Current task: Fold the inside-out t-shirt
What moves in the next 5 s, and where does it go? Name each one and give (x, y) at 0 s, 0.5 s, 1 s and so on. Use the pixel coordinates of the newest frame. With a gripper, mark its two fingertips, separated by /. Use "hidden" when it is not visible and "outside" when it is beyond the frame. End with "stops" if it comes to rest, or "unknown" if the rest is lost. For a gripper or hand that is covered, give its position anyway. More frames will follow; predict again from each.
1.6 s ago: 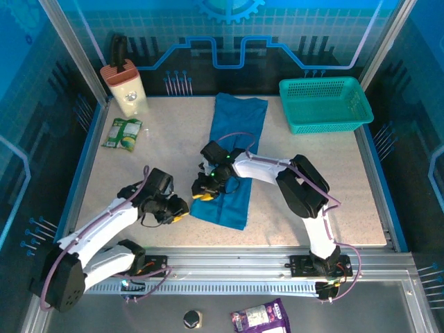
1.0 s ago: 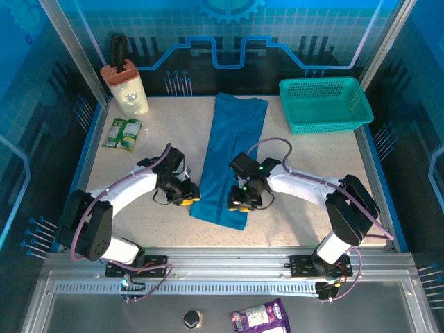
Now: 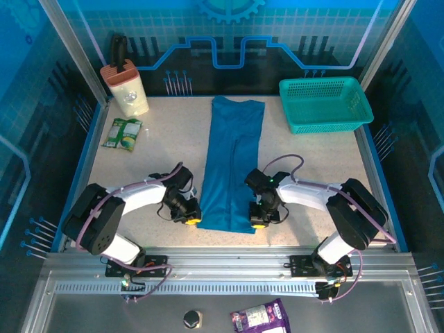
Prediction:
robot's left gripper: (197, 221)/(200, 220) (193, 213)/(198, 211) (191, 209)/(196, 207) (191, 209)/(196, 206) (203, 189)/(206, 188) (207, 199)/(209, 198) (204, 205)/(206, 204) (205, 209)/(208, 208) stops
robot's right gripper: (256, 226)/(256, 226) (234, 213)/(239, 213) (220, 221)/(226, 222) (225, 224)/(225, 224) (231, 232)/(232, 232) (226, 224)/(232, 224) (228, 228)/(232, 228) (236, 227)/(242, 227) (238, 231)/(238, 231) (231, 231)/(232, 231) (231, 223)/(238, 223)

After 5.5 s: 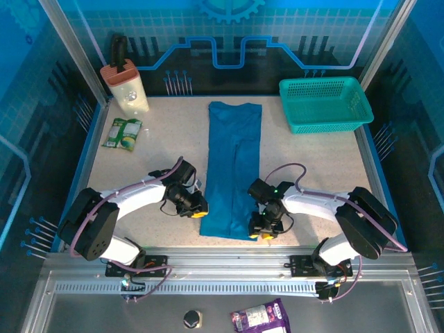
robot's left gripper: (204, 214)/(207, 213) (204, 215)/(207, 213) (203, 217)/(206, 216) (201, 229)/(206, 227) (197, 233)/(204, 231) (200, 233)/(204, 232) (205, 231)/(205, 231) (206, 234)/(206, 234) (216, 217)/(216, 217) (221, 176)/(221, 176) (215, 201)/(215, 201)
robot's right gripper: (253, 236)/(263, 237) (252, 234)/(259, 236) (252, 233)/(255, 234) (252, 234)/(255, 234) (253, 234)/(255, 234) (253, 234)/(255, 234) (253, 233)/(254, 233) (257, 236)/(257, 236) (260, 220)/(261, 220) (254, 181)/(255, 181) (255, 209)/(255, 209)

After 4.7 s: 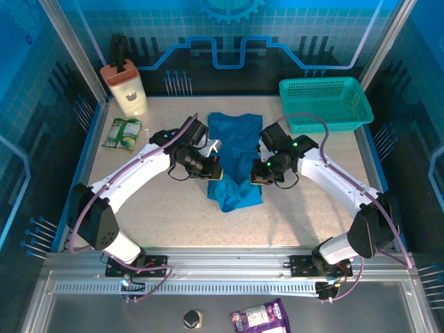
blue t-shirt: (235, 163) (235, 175) (234, 182) (234, 182) (234, 184) (242, 186) (245, 186) (244, 184) (241, 183) stops
robot's left gripper: (220, 178)/(221, 178) (211, 223)/(215, 223) (221, 206)/(226, 206) (223, 219)/(228, 219) (199, 202)/(204, 200) (196, 168)/(200, 166) (191, 201)/(196, 200) (184, 187)/(189, 186) (186, 177)/(190, 175) (178, 171)/(182, 169) (180, 170)/(184, 168)
robot's right gripper: (253, 182)/(253, 182) (255, 232)/(260, 232) (247, 185)/(255, 186) (226, 151)/(233, 152) (245, 158)/(253, 161) (261, 179)/(269, 184) (248, 164)/(256, 167) (283, 174)/(292, 178) (297, 184)/(305, 190) (302, 176)/(314, 179) (296, 182)/(309, 183)

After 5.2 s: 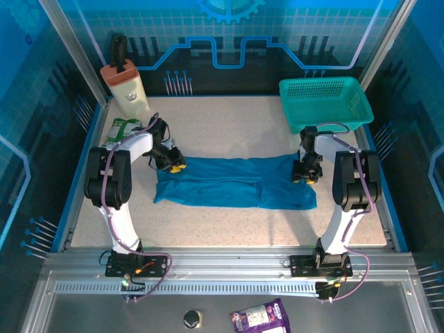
blue t-shirt: (238, 182) (258, 182) (268, 181) (238, 180) (227, 180) (225, 180) (223, 180) (224, 180) (232, 184) (233, 189) (234, 189)
robot's left gripper: (180, 169)/(184, 167) (174, 171)/(179, 170) (181, 172)/(182, 172) (192, 181)/(192, 181) (192, 181)/(192, 181) (190, 181)/(191, 180) (170, 169)/(172, 168) (206, 197)/(209, 196) (201, 184)/(204, 183) (201, 161)/(206, 160) (220, 178)/(230, 182)
robot's right gripper: (297, 182)/(306, 183) (310, 181)/(311, 181) (322, 167)/(322, 167) (236, 159)/(237, 159) (211, 169)/(212, 169) (195, 165)/(202, 166) (200, 157)/(209, 159) (229, 163)/(237, 165) (250, 191)/(259, 194) (246, 181)/(255, 183) (249, 161)/(258, 160)

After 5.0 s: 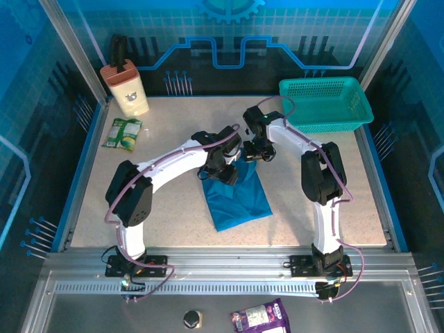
blue t-shirt: (234, 189) (233, 187) (226, 179) (225, 177) (225, 179) stops
robot's left gripper: (220, 178)/(230, 182) (214, 171)/(214, 171) (187, 154)/(196, 153) (212, 169)/(218, 168) (214, 179)/(219, 179) (234, 204)/(234, 204) (221, 217)/(223, 217) (221, 196)/(223, 196) (217, 199)/(219, 199) (215, 193)/(220, 193) (193, 153)/(203, 150)
robot's right gripper: (249, 161)/(258, 160) (246, 151)/(247, 151) (240, 138)/(249, 138) (237, 172)/(244, 173) (238, 182)/(244, 183) (234, 149)/(239, 151) (240, 152)/(247, 154) (247, 159)/(258, 161) (242, 160)/(252, 161) (245, 161)/(246, 161) (245, 161)/(246, 161)

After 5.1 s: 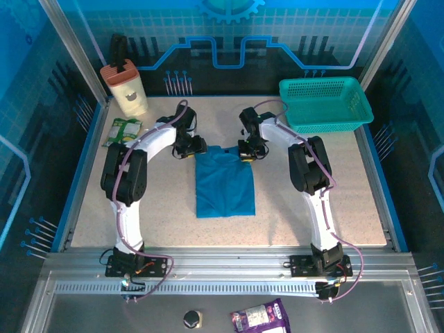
blue t-shirt: (225, 182) (225, 182) (225, 182) (226, 182) (230, 184) (231, 185) (231, 185) (231, 175) (230, 153) (225, 93) (223, 128)
robot's left gripper: (193, 155)/(203, 152) (196, 158)/(206, 156) (201, 158)/(204, 158) (208, 157)/(209, 157) (208, 158)/(209, 158) (205, 162)/(213, 159) (210, 162)/(213, 160) (211, 158)/(212, 158) (210, 128)/(211, 128) (203, 78)/(203, 78) (199, 120)/(200, 120)
robot's right gripper: (245, 161)/(246, 161) (245, 161)/(246, 161) (245, 162)/(246, 162) (246, 162)/(246, 162) (248, 162)/(249, 162) (249, 163)/(249, 163) (249, 163)/(249, 163) (250, 162)/(251, 162) (244, 128)/(245, 128) (247, 84)/(248, 84) (247, 127)/(247, 127)

